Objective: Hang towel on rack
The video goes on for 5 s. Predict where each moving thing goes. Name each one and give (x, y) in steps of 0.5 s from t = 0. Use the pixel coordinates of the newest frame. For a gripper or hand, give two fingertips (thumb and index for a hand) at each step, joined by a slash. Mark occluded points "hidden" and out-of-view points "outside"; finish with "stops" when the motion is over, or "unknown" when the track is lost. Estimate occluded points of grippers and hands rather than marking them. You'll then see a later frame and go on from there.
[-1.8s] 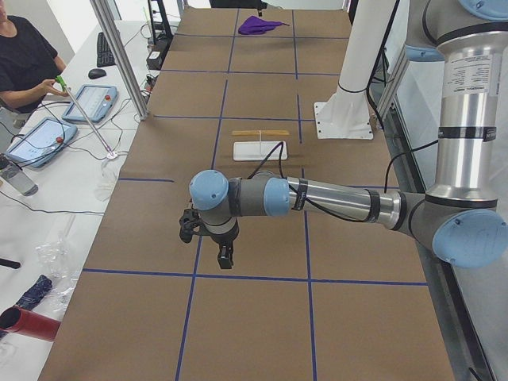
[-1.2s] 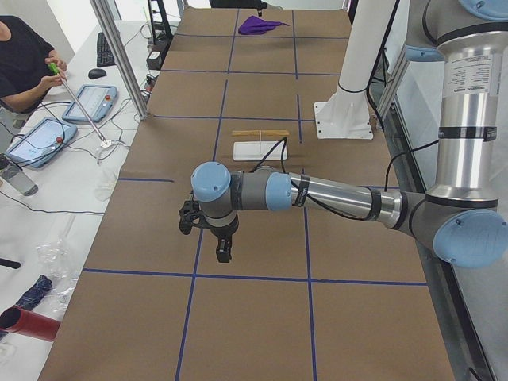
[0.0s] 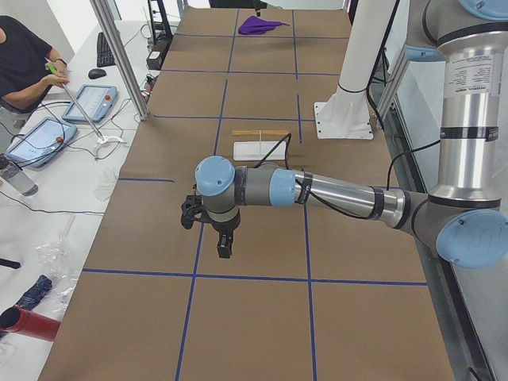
purple towel: (258, 26) (258, 26) (258, 26) (258, 26) (258, 26) (258, 26) (257, 28) (255, 37) (254, 50) (252, 63) (253, 74)
human hand on the left: (62, 75)/(68, 81) (63, 77)/(70, 82) (46, 78)/(52, 85) outside outside outside outside outside outside outside outside
robot's left gripper: (228, 253)/(233, 225) (227, 252)/(232, 225) (227, 252)/(231, 224) (226, 249)/(231, 221) (226, 247)/(231, 219) (226, 246)/(231, 218) (225, 243)/(230, 216) (224, 239)/(230, 211) (217, 224)/(223, 197) (208, 185)/(208, 159) (216, 139)/(212, 115)
robot's right gripper: (258, 17)/(257, 12) (260, 18)/(258, 14) (259, 19)/(258, 12) (253, 28)/(252, 21) (253, 33)/(252, 27) (254, 34)/(253, 29) (252, 31)/(252, 31) (248, 18)/(248, 18) (244, 19)/(244, 19) (245, 40)/(245, 40) (252, 54)/(252, 54)

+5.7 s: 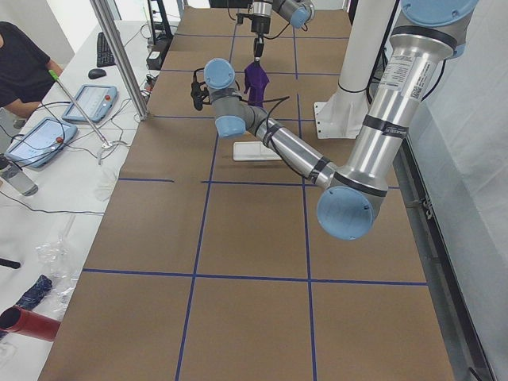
purple towel: (256, 86) (257, 94) (258, 96) (258, 97) (257, 99) (257, 100) (258, 100) (257, 105) (253, 119) (248, 134) (249, 139)
robot's left gripper: (229, 117)/(227, 94) (244, 99)/(236, 79) (249, 92)/(240, 74) (256, 86)/(248, 71) (254, 80)/(253, 77) (252, 79)/(252, 78) (253, 77)/(252, 76) (255, 86)/(255, 86) (245, 119)/(245, 119) (244, 136)/(243, 135) (248, 156)/(243, 143)
robot's right gripper: (256, 68)/(256, 68) (258, 74)/(258, 73) (259, 76)/(259, 76) (260, 76)/(260, 76) (260, 76)/(260, 76) (260, 76)/(260, 76) (267, 66)/(264, 65) (262, 48)/(260, 46) (247, 41)/(248, 36) (246, 38)/(247, 32) (245, 37)/(246, 31)

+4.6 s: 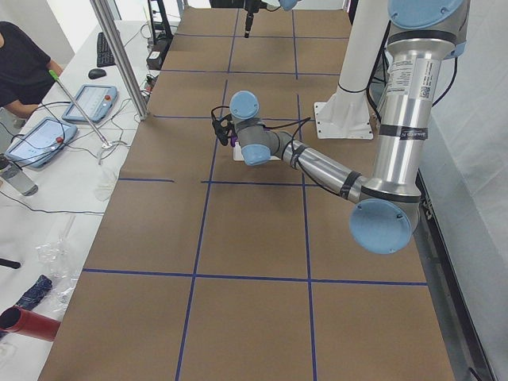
robot's left gripper: (244, 137)/(243, 135) (249, 160)/(243, 145) (238, 192)/(237, 171) (217, 240)/(227, 218) (218, 266)/(226, 241) (220, 259)/(225, 231) (222, 263)/(228, 235) (224, 259)/(229, 231) (225, 258)/(230, 230) (225, 259)/(230, 232) (232, 265)/(235, 238)
robot's right gripper: (246, 38)/(247, 32) (244, 36)/(246, 30) (247, 26)/(247, 19) (253, 14)/(252, 8) (257, 13)/(255, 8) (254, 11)/(251, 6) stops

